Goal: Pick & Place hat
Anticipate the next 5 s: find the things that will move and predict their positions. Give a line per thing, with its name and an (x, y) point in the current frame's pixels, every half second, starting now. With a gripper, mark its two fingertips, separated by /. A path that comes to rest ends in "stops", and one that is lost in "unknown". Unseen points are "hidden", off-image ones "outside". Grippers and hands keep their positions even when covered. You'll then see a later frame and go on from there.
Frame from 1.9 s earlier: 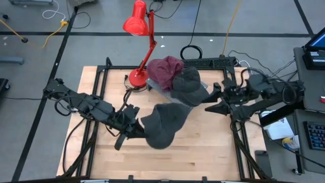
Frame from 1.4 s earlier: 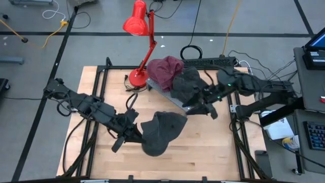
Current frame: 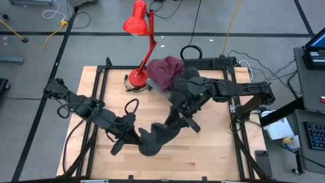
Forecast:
dark gray baseball cap: (158, 137) (165, 136) (181, 129) (195, 113) (203, 101) (201, 96) (199, 90) (197, 90) (194, 89) (191, 88) (190, 89)
robot's left gripper: (143, 144)/(142, 144) (143, 143)/(143, 144) (145, 139)/(143, 146) (146, 139)/(144, 146) (148, 134)/(147, 140) (149, 132)/(148, 139) (149, 132)/(148, 139) (149, 132)/(148, 138) (149, 132)/(148, 138) (149, 132)/(148, 138) (147, 135)/(146, 142)
robot's right gripper: (168, 131)/(165, 126) (176, 132)/(176, 132) (199, 127)/(198, 127) (217, 114)/(217, 114) (215, 100)/(215, 100) (212, 83)/(212, 83) (211, 76)/(211, 76) (204, 77)/(204, 77) (190, 70)/(190, 70) (183, 69)/(183, 69) (183, 74)/(182, 72)

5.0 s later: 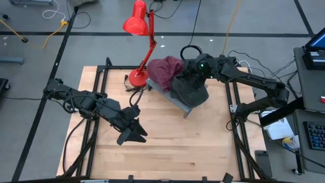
robot's left gripper: (147, 135)/(146, 142) (150, 128)/(147, 135) (152, 111)/(149, 120) (146, 98)/(144, 107) (127, 103)/(124, 112) (126, 105)/(124, 113) (128, 108)/(126, 115) stops
robot's right gripper: (183, 74)/(182, 72) (189, 68)/(187, 62) (191, 77)/(193, 70) (186, 102)/(184, 94) (201, 115)/(198, 108) (203, 114)/(201, 107) (205, 113)/(203, 106) (210, 111)/(208, 104) (206, 113)/(205, 107) (205, 115)/(204, 110) (207, 113)/(205, 107)

